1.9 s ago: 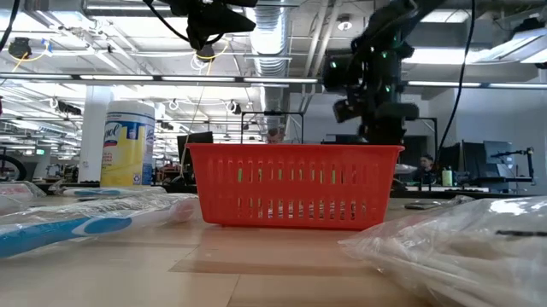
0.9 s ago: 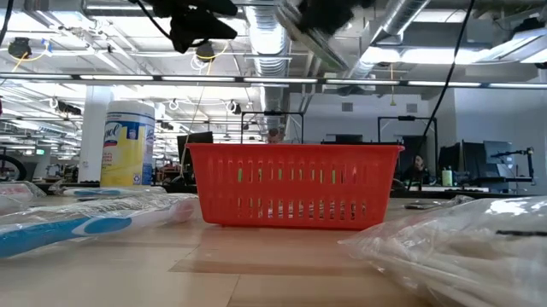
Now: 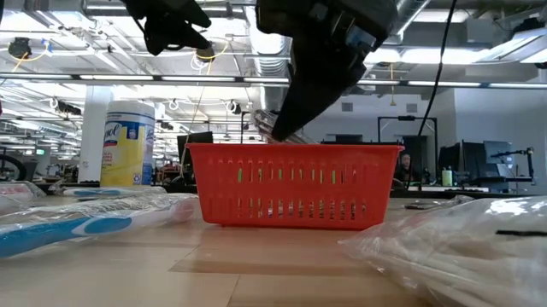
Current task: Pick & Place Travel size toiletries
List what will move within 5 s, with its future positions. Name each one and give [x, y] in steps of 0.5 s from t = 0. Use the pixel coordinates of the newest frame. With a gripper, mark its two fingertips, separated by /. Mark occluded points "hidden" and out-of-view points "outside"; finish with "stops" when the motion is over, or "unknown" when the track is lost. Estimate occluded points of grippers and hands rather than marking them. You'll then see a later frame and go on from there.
small plastic-wrapped toiletry: [287, 136] [311, 169] hidden hidden hidden hidden hidden hidden hidden hidden hidden
robot's left gripper: [210, 46]/[211, 27] [210, 44]/[210, 25] [211, 43]/[211, 23] [211, 42]/[212, 23] [212, 42]/[212, 23] [213, 44]/[214, 25] [215, 51]/[217, 34] [220, 49]/[224, 33] [257, 45]/[262, 30] [266, 57]/[272, 44] [269, 56]/[275, 40]
robot's right gripper: [283, 140]/[282, 141] [304, 166]/[302, 166] [305, 182]/[303, 181] [305, 178]/[300, 176] [294, 108]/[287, 113] [372, 71]/[361, 74] [404, 15]/[396, 15] [424, 48]/[420, 45] [426, 66]/[424, 66] [419, 60]/[412, 63] [405, 112]/[399, 108]

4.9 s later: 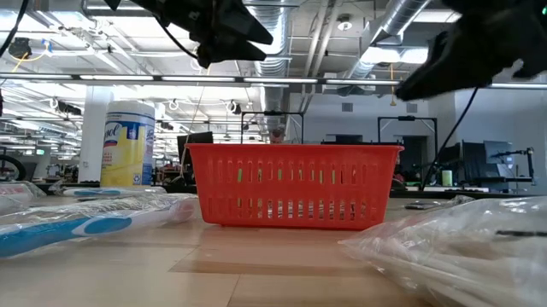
flat dark item in clear wrapper: [426, 206] [426, 206] [426, 206] [422, 206] [431, 208] [438, 210] stops
robot's left gripper: [267, 57]/[273, 43] [294, 48]/[299, 30] [297, 49]/[301, 30] [298, 47]/[302, 28] [298, 46]/[302, 27] [299, 43]/[302, 23] outside outside [484, 79]/[484, 79] [524, 118]/[524, 118] outside
robot's right gripper: [404, 100]/[398, 97] [409, 106]/[406, 104] [418, 172]/[419, 165] [415, 209]/[416, 201] [440, 190]/[436, 188] [542, 123]/[504, 133] outside outside outside [453, 147]/[453, 147] [425, 125]/[425, 125]

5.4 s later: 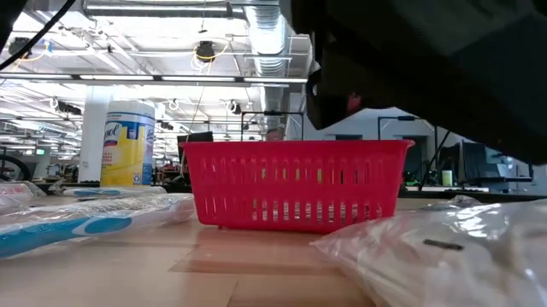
clear bag of white cotton items: [453, 260] [453, 260] [453, 260] [455, 259] [457, 258] [352, 241] [106, 210] [45, 202] stops
wrapped blue and white toothbrush: [90, 224] [90, 224] [90, 224] [90, 224] [90, 224] [90, 224] [90, 211] [62, 200] [56, 198] stops
robot's left gripper: outside [448, 82]/[448, 82] outside [495, 140]/[495, 140] [464, 213]/[464, 213] outside outside outside outside outside [329, 3]/[329, 3]
robot's right gripper: [433, 123]/[433, 123] [432, 119]/[432, 119] [434, 125]/[434, 125] [434, 145]/[434, 145] [434, 149]/[434, 149] [434, 149]/[434, 149] [433, 148]/[433, 148] [436, 148]/[436, 148] [428, 161]/[428, 161] [429, 188]/[429, 188] [447, 222]/[447, 222]

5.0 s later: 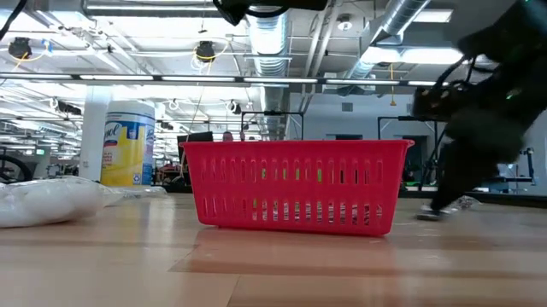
flat dark item in clear wrapper: [438, 212] [540, 232] [540, 232] [540, 232] hidden hidden hidden hidden hidden hidden hidden
robot's left gripper: [329, 3]/[329, 3] outside outside outside outside outside outside outside outside [221, 100]/[221, 100] [223, 153]/[223, 153]
robot's right gripper: [447, 222]/[447, 222] [535, 196]/[535, 196] outside outside outside outside [465, 112]/[465, 112] [418, 149]/[418, 149] [380, 167]/[380, 167] [372, 154]/[372, 154] [376, 162]/[376, 162]

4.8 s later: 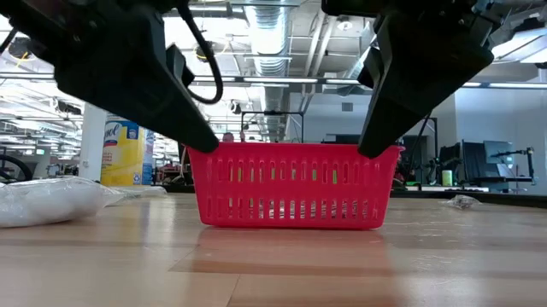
flat dark item in clear wrapper: hidden hidden hidden hidden hidden hidden [541, 242] [538, 242] [535, 245] [529, 257] [522, 268]
robot's left gripper: [216, 149]/[216, 149] [225, 161]/[225, 161] [233, 164]/[233, 164] [229, 161]/[229, 161] [217, 63]/[217, 63] [228, 38]/[228, 38] [230, 29]/[230, 29] [226, 14]/[226, 14] [225, 5]/[225, 5] [227, 1]/[227, 1] outside
robot's right gripper: [377, 160]/[377, 160] [370, 164]/[370, 164] [366, 168]/[366, 168] [368, 167]/[368, 167] outside outside outside outside outside [504, 252]/[504, 252] [525, 188]/[525, 188]

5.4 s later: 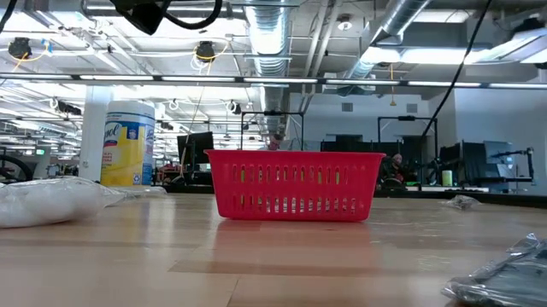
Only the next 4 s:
flat dark item in clear wrapper: [517, 278] [517, 278] [517, 278] [517, 278] [522, 274] [485, 272] [429, 271] [381, 267] [334, 263]
robot's left gripper: outside outside outside outside outside outside outside [245, 60]/[245, 60] outside
robot's right gripper: outside outside outside outside [543, 217]/[543, 217] outside [452, 216]/[452, 216] [509, 219]/[509, 219] [473, 270]/[473, 270]

